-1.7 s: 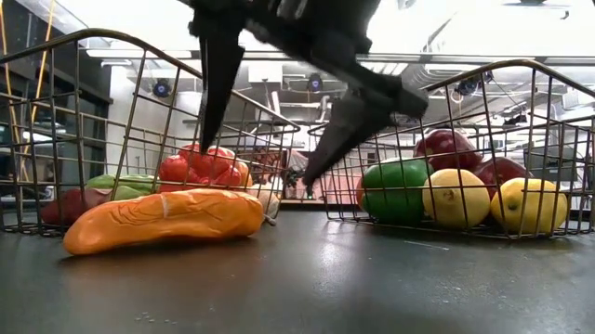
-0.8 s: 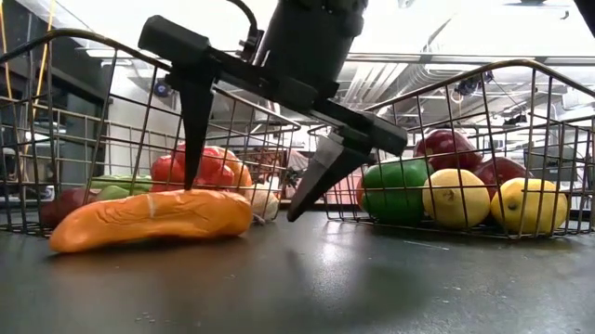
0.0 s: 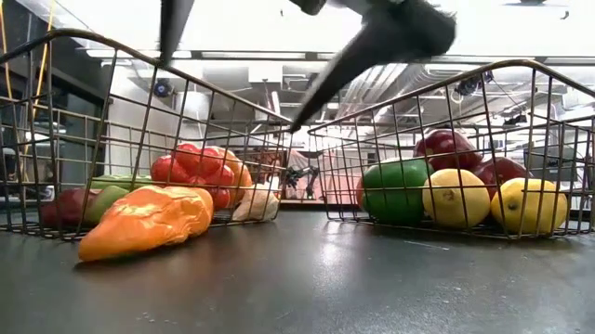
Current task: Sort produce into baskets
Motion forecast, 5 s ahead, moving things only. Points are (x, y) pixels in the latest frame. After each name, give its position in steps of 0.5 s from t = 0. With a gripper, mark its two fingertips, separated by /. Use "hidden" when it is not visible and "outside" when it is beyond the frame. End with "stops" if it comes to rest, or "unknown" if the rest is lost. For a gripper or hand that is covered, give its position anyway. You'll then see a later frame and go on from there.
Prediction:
orange carrot: (148, 221) (166, 220) (189, 220) (228, 199) (301, 74) (295, 92) (254, 152) (251, 85) (247, 18) (221, 82) (192, 178)
wire basket of vegetables: (130, 148) (130, 150) (130, 150) (132, 143) (138, 109) (137, 122) (141, 142) stops
red bell pepper: (192, 176) (191, 177) (191, 178) (185, 173) (152, 140) (138, 153) (126, 181) (123, 181) (121, 182) stops
left gripper: (164, 64)/(292, 131) (138, 145)/(263, 199) (137, 206)/(245, 245) (198, 207)/(261, 223) (293, 95)/(333, 104) (287, 109)/(322, 118) (244, 193)/(282, 198) outside outside outside (200, 0)/(231, 39)

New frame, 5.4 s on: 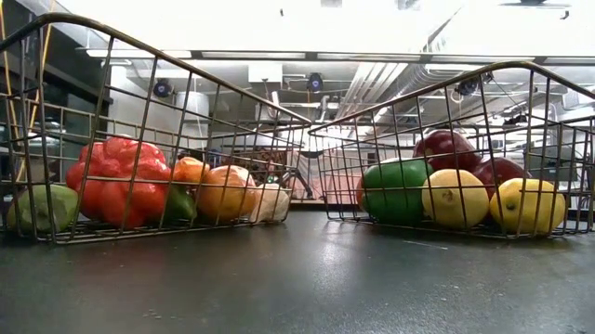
yellow lemon: hidden hidden hidden hidden hidden hidden hidden hidden hidden (372, 140) (346, 169)
left gripper: outside outside outside outside outside outside outside outside outside (391, 44)/(372, 86) (341, 6)/(325, 58)

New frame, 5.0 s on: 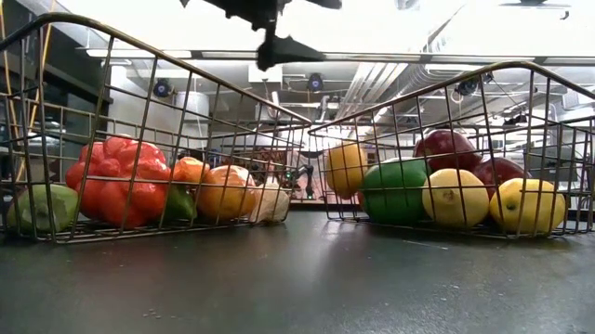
wire basket of fruit: (465, 160) (465, 160) (465, 160) (465, 160) (465, 160) (465, 160) (465, 160) (468, 154) (475, 160) stops
left gripper: (341, 6)/(325, 58) (239, 0)/(244, 11) (182, 22)/(159, 36) (167, 30)/(139, 46) (159, 33)/(136, 47) (160, 37)/(139, 50) (153, 71)/(143, 79) (150, 73)/(145, 78) stops
right gripper: outside outside outside outside (493, 14)/(496, 19) (467, 58)/(470, 64) (459, 78)/(462, 83) (457, 104)/(461, 109) (457, 116)/(461, 121) (458, 101)/(462, 106) (459, 80)/(463, 84)

